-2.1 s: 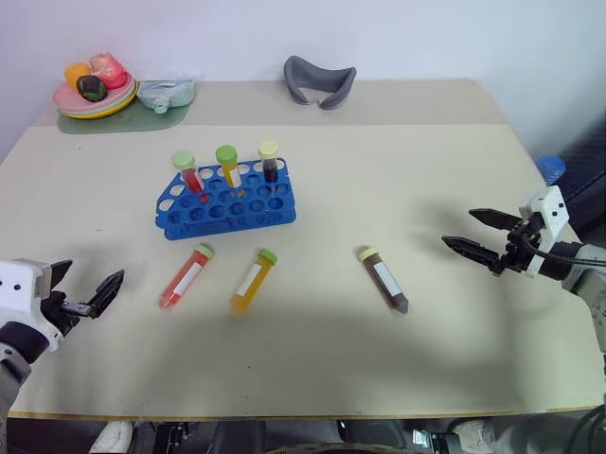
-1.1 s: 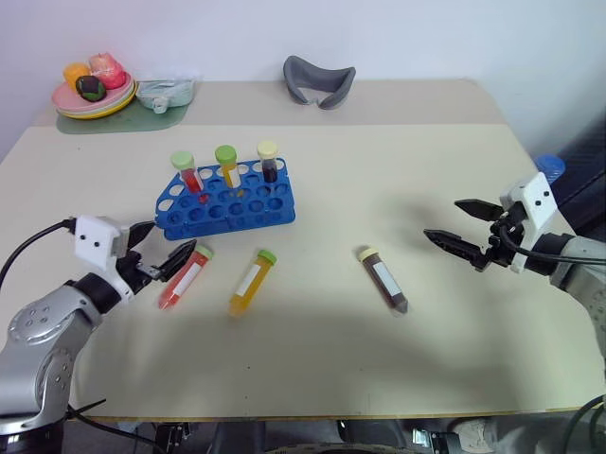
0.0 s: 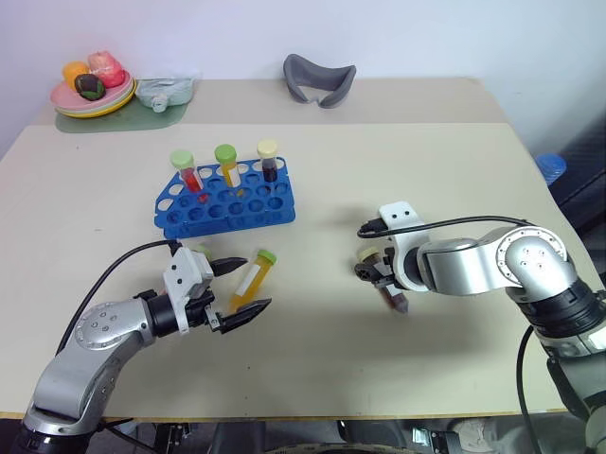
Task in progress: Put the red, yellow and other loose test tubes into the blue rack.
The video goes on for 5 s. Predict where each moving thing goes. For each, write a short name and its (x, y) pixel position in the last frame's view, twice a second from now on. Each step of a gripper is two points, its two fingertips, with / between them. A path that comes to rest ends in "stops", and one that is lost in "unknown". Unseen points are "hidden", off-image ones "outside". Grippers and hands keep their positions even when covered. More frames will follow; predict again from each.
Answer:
dark brown test tube with cream cap: (383, 280) (383, 280) (383, 280) (355, 240) (318, 190) (285, 165) (272, 169) (259, 173) (265, 184) (270, 191) (271, 192)
left gripper: (248, 260)/(272, 299) (249, 268)/(272, 310) (249, 271)/(271, 313) (229, 256)/(257, 291) (203, 236)/(238, 261) (186, 220)/(224, 237) (186, 217)/(226, 235) (187, 215)/(228, 233) (190, 214)/(232, 233) (200, 224)/(240, 244) (221, 253)/(257, 271)
right gripper: (390, 253)/(356, 270) (393, 257)/(359, 274) (398, 267)/(368, 283) (365, 227)/(339, 244) (325, 177)/(303, 195) (291, 153)/(270, 167) (279, 159)/(257, 170) (266, 166)/(245, 174) (280, 145)/(249, 165) (297, 146)/(263, 180) (314, 191)/(293, 236)

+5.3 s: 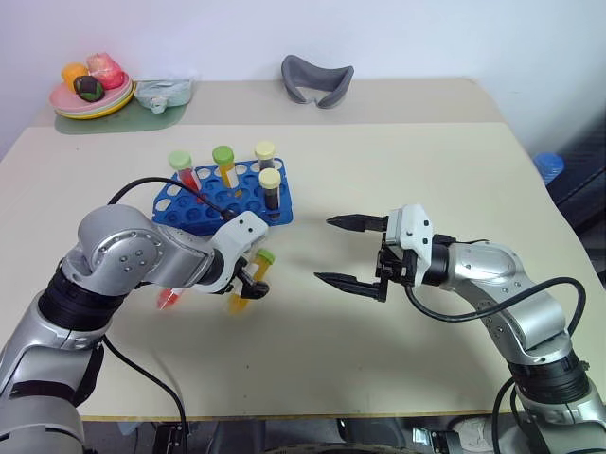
yellow test tube with green cap: (252, 281) (251, 280) (239, 274) (229, 272) (221, 232) (213, 186) (227, 174) (241, 184) (240, 196) (240, 198) (235, 198)
left gripper: (235, 271)/(268, 289) (242, 271)/(266, 280) (237, 267)/(259, 275) (228, 264)/(244, 269) (215, 223)/(235, 226) (202, 176)/(227, 176) (213, 163)/(239, 163) (229, 175)/(253, 176) (219, 167)/(256, 176) (166, 130)/(220, 150) (162, 223)/(208, 249)
right gripper: (326, 220)/(313, 273) (323, 223)/(312, 276) (322, 222)/(309, 275) (321, 220)/(308, 274) (318, 217)/(304, 272) (314, 215)/(299, 269) (313, 210)/(296, 263) (316, 209)/(297, 259) (315, 209)/(297, 260) (317, 212)/(299, 262) (312, 213)/(297, 265)

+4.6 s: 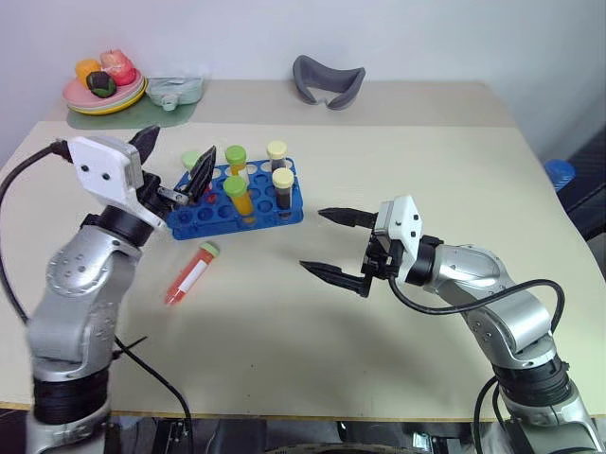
red test tube with pale green cap: (192, 273) (186, 276) (186, 276) (182, 263) (179, 250) (158, 185) (185, 180) (189, 186) stops
left gripper: (158, 125)/(215, 146) (163, 238)/(206, 265) (170, 259)/(208, 281) (172, 249)/(202, 266) (174, 239)/(196, 251) (147, 172)/(174, 176) (171, 172)/(197, 170) (176, 177)/(201, 176) (173, 179)/(198, 177) (173, 179)/(198, 177) (175, 184)/(201, 183)
right gripper: (317, 212)/(299, 262) (312, 214)/(296, 266) (309, 218)/(294, 270) (309, 218)/(294, 270) (310, 218)/(294, 270) (303, 215)/(288, 268) (300, 214)/(283, 266) stops

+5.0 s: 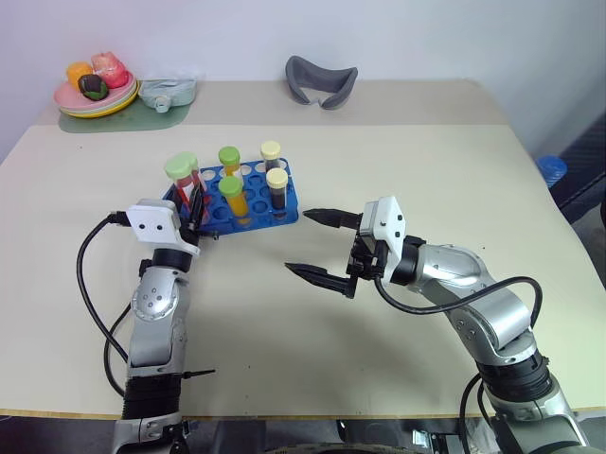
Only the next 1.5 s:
red test tube with pale green cap: (188, 189) (189, 187) (196, 201) (196, 202)
left gripper: (175, 184)/(201, 183) (176, 182)/(202, 181) (177, 186)/(217, 189) (119, 248)/(166, 260)
right gripper: (302, 213)/(284, 264) (302, 213)/(284, 264) (301, 213)/(283, 265) (389, 215)/(365, 252)

